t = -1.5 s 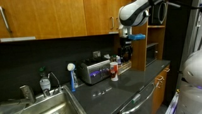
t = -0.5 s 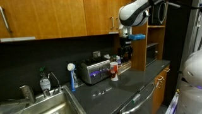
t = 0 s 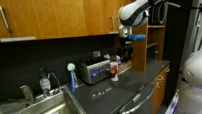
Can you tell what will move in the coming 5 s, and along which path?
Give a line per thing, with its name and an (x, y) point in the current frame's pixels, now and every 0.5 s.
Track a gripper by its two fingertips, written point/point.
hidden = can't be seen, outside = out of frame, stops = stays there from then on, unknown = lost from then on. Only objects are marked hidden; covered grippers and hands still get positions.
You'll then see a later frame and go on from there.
gripper: (129, 60)/(123, 62) (125, 60)/(118, 61) (115, 63)/(105, 63) (115, 63)/(105, 63) (115, 63)/(105, 63) (114, 65)/(105, 64) (116, 67)/(106, 67) (119, 70)/(110, 71) (122, 73)/(113, 74) (120, 71)/(111, 73) (120, 65)/(111, 66)

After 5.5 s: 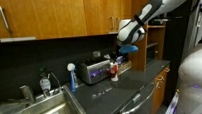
gripper: (122, 61)/(114, 63) (123, 63)/(116, 66) (120, 70)/(113, 73) (120, 79)/(114, 83) (115, 81)/(107, 84) (108, 78)/(100, 80) (105, 72)/(97, 74) (107, 72)/(99, 74) (109, 72)/(101, 74) (108, 72)/(100, 73) (109, 74)/(101, 76)

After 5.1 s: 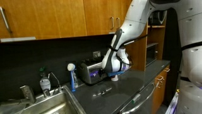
gripper: (108, 74)/(100, 76) (107, 71)/(99, 73) (107, 70)/(99, 72) (107, 72)/(100, 74) (106, 72)/(98, 74) (105, 72)/(98, 74) (105, 72)/(98, 74) (105, 72)/(98, 74) (105, 71)/(98, 74) (105, 71)/(98, 74) (107, 73)/(100, 76)

